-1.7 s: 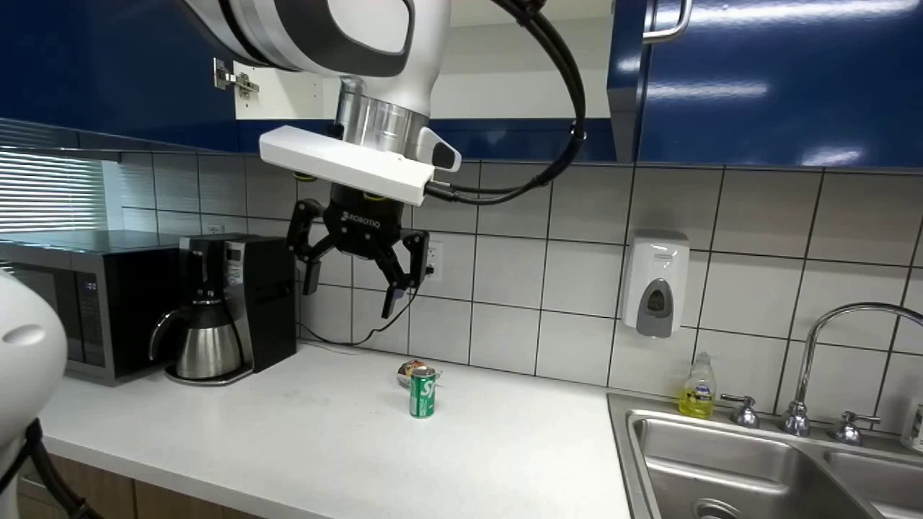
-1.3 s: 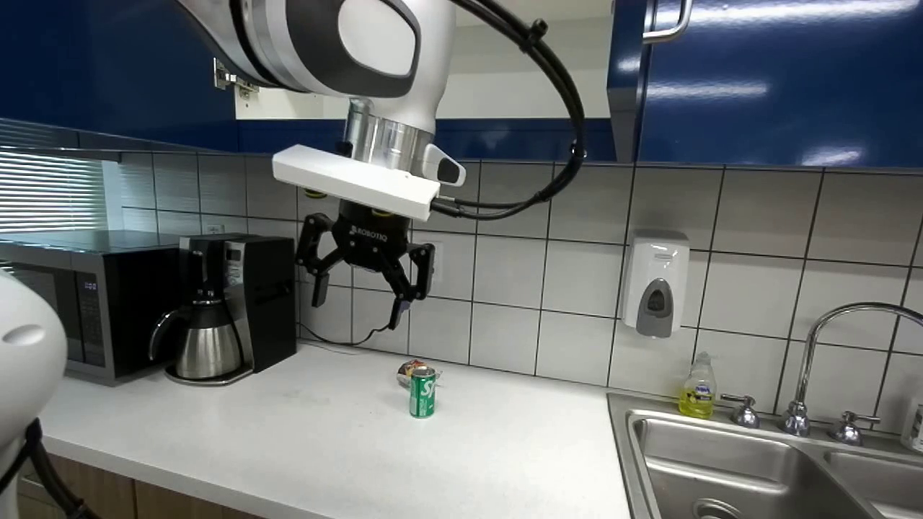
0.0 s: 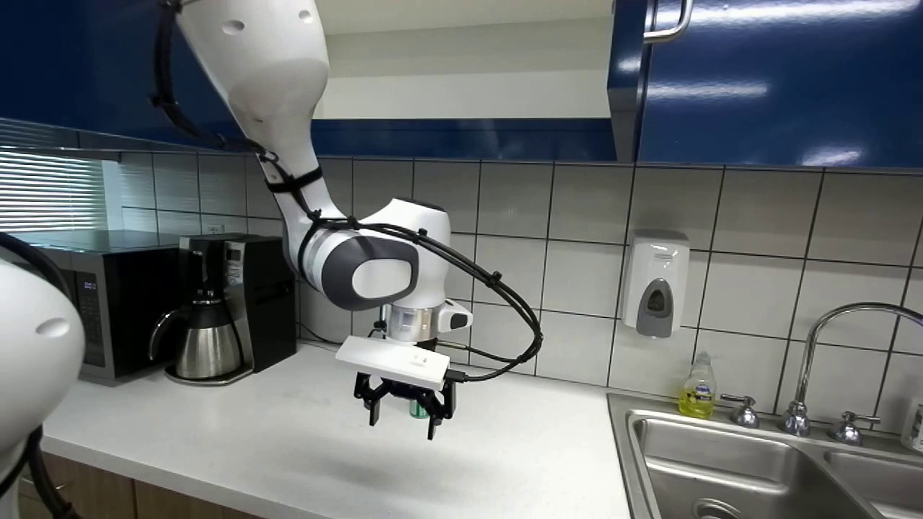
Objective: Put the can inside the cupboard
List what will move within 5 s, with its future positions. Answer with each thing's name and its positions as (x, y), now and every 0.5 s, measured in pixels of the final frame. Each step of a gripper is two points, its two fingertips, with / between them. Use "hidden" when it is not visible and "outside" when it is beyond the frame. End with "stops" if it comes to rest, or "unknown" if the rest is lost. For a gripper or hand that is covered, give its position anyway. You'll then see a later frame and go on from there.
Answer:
green Sprite can: (423, 392) (423, 392) (423, 392) (423, 392) (423, 392) (423, 392) (423, 392) (425, 395) (429, 390) (430, 371) (422, 336)
gripper: (430, 434)/(376, 424) (433, 421)/(387, 413) (440, 416)/(397, 412) (445, 402)/(406, 400) (444, 391)/(406, 389) (444, 388)/(407, 386) (435, 389)/(411, 388) (436, 390)/(412, 388) (443, 389)/(418, 387) (445, 366)/(418, 365) (437, 333)/(408, 334)

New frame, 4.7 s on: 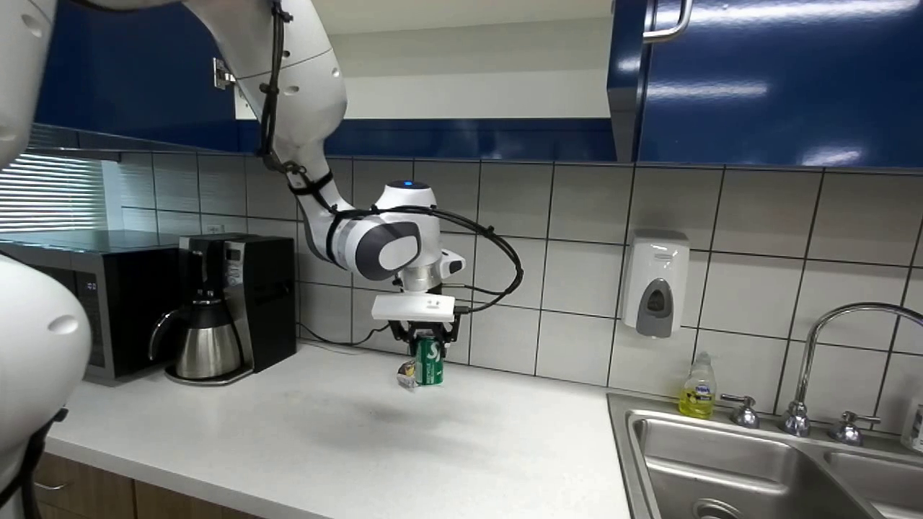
green Sprite can: (430, 360) (415, 314) (401, 272) (391, 228) (383, 181) (371, 135) (368, 97) (370, 77) (376, 65) (384, 66) (393, 77)
gripper: (443, 354)/(415, 355) (429, 310)/(400, 311) (416, 267)/(386, 265) (407, 229)/(375, 227) (400, 177)/(367, 175) (389, 132)/(355, 130) (385, 90)/(351, 89) (389, 75)/(357, 74) (391, 59)/(360, 58) (399, 62)/(370, 62) (409, 74)/(382, 74)

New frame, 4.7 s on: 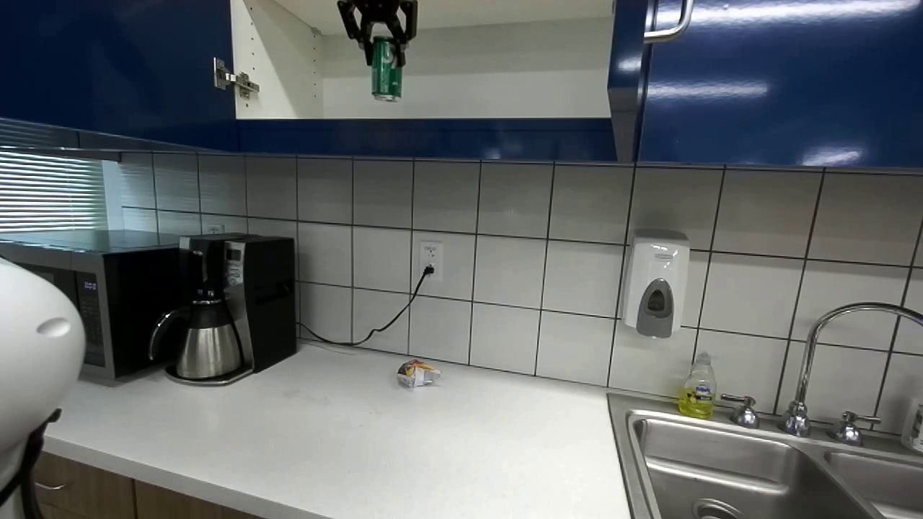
green Sprite can: (387, 69) (397, 81) (406, 91) (410, 95) stops
gripper: (401, 65)/(373, 65) (412, 79)/(385, 79) (420, 89)/(395, 89) (424, 92)/(397, 92) (433, 89)/(395, 89) (438, 80)/(398, 81) (438, 77)/(396, 78) (421, 78)/(372, 77) (391, 102)/(336, 94) (377, 123)/(317, 112) (377, 124)/(317, 113)

